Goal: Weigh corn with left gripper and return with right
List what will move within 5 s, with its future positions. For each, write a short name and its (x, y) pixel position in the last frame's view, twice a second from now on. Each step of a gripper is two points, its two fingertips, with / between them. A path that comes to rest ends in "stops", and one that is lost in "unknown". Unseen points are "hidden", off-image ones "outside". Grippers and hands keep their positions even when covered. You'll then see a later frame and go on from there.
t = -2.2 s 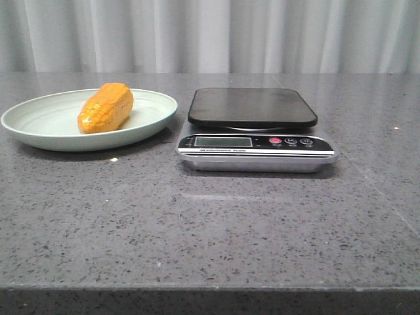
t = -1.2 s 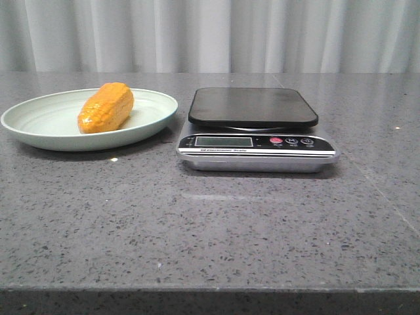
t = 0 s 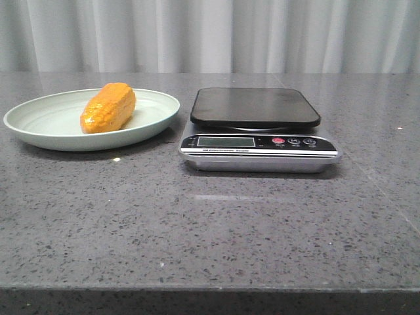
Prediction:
orange corn cob: (106, 108) (105, 109) (105, 109) (135, 96) (208, 67) (242, 85) (248, 85) (254, 85) stops
left gripper: outside outside outside (116, 101)/(165, 107) (193, 68)/(240, 74) (223, 92)/(269, 90) (210, 55)/(258, 52) (197, 19)/(247, 13) outside outside outside

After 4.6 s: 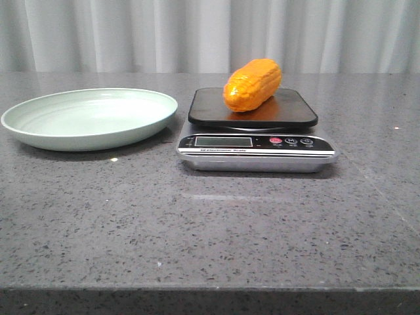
orange corn cob: (254, 85) (254, 85) (254, 85) (254, 85) (254, 85) (254, 85) (254, 85) (254, 85) (217, 60) (126, 58) (81, 101)
right gripper: outside outside outside outside outside outside (248, 0)/(313, 14) (233, 68)/(302, 73) (194, 65)/(246, 72) (98, 70)/(148, 83) (47, 94)/(113, 112)

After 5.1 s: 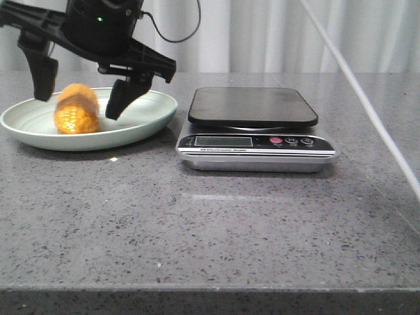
orange corn cob: (77, 110) (54, 113) stops
right gripper: (43, 100)/(112, 118) (93, 11)/(166, 33) outside outside outside outside outside outside outside outside outside

